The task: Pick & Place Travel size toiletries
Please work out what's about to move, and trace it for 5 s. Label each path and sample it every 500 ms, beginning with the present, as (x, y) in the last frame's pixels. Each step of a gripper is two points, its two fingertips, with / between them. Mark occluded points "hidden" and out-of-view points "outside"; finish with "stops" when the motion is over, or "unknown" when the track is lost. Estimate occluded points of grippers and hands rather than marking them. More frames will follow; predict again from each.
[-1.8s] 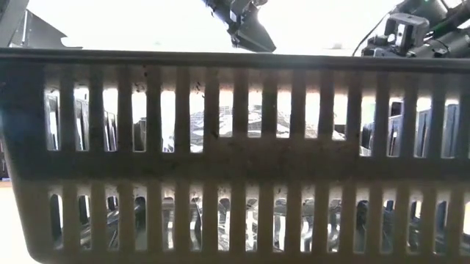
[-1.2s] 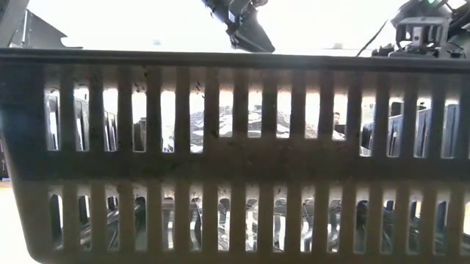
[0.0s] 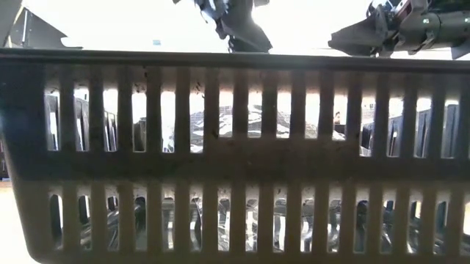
left gripper: (272, 47)/(267, 54) (245, 52)/(240, 58) (209, 59)/(198, 65) (171, 72)/(153, 76) (160, 85)/(140, 87) (155, 95)/(132, 96) (153, 105)/(129, 107) (151, 116)/(126, 118) (150, 126)/(125, 128) (150, 135)/(127, 136) (150, 141)/(128, 142)
right gripper: (329, 41)/(328, 45) (327, 44)/(326, 48) (325, 47)/(324, 51) (324, 48)/(323, 52) stops

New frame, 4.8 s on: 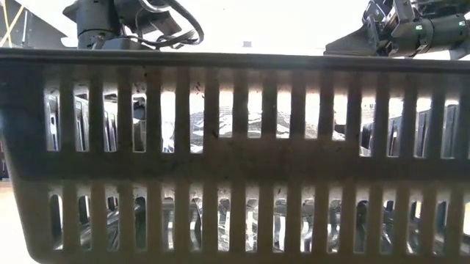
left gripper: (150, 139)/(128, 141) (149, 143)/(129, 144) (149, 147)/(131, 147) (148, 150)/(133, 150) (146, 150)/(135, 150) (146, 142)/(138, 143) (142, 127)/(134, 129) (128, 119)/(121, 120) (113, 108)/(106, 109) (99, 107)/(92, 109) (92, 118)/(84, 119)

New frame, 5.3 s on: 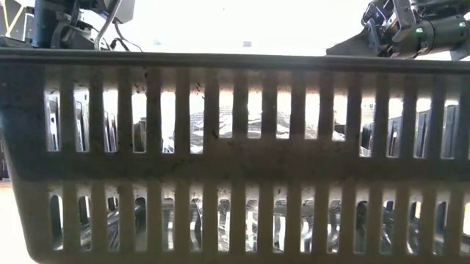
left gripper: (92, 120)/(84, 122) (96, 123)/(84, 123) (101, 124)/(84, 124) (123, 106)/(105, 108) (195, 58)/(190, 62) (220, 37)/(217, 41) (229, 24)/(226, 28) (231, 21)/(228, 26) (231, 21)/(228, 26) (231, 21)/(228, 26) (226, 25)/(223, 30)

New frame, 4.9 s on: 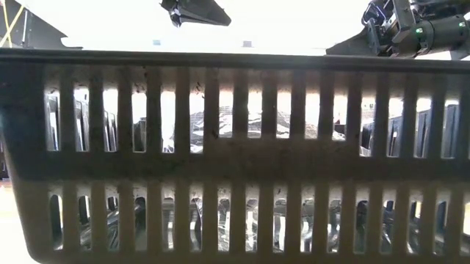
left gripper: (231, 21)/(228, 26) (207, 41)/(202, 45) (184, 61)/(177, 65) (165, 89)/(156, 92) (155, 109)/(144, 112) (153, 109)/(135, 113) (153, 122)/(131, 125) (154, 136)/(128, 137) (152, 146)/(128, 148) (150, 150)/(131, 151) (149, 150)/(134, 152)

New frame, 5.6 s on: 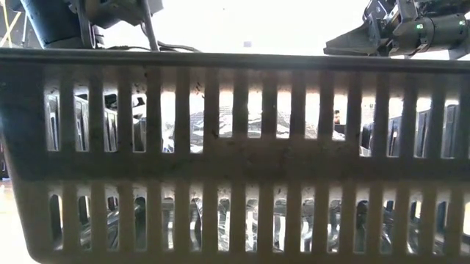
left gripper: (147, 151)/(138, 153) (148, 131)/(140, 132) (150, 106)/(143, 107) (153, 85)/(145, 86) (155, 96)/(147, 97) (156, 124)/(144, 126) (154, 138)/(135, 140) (155, 139)/(132, 141) (156, 139)/(132, 141) (157, 145)/(137, 147) (157, 148)/(144, 150)

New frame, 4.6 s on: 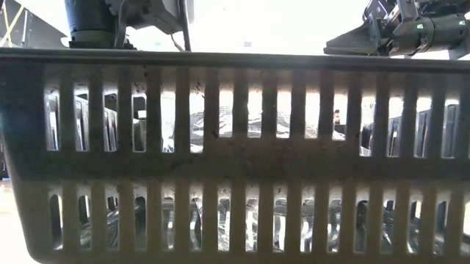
small white toiletry pack: (162, 133) (162, 133) (162, 132) (164, 125) (167, 111) (166, 118) (169, 123) hidden hidden hidden hidden
left gripper: (157, 147)/(138, 148) (157, 148)/(145, 150) (158, 145)/(147, 147) (160, 130)/(149, 131) (163, 94)/(153, 95) (164, 108)/(151, 110) (185, 122)/(156, 123) (179, 92)/(153, 95) (154, 107)/(132, 111) (132, 117)/(104, 121) (124, 123)/(95, 127)
right gripper: (324, 48)/(324, 53) (324, 48)/(324, 53) (324, 48)/(324, 53) (324, 48)/(324, 53) (324, 48)/(324, 53) (324, 48)/(324, 53) (325, 47)/(325, 51) (325, 32)/(322, 40) (283, 40)/(281, 48) (243, 54)/(244, 64) (230, 72)/(236, 80)

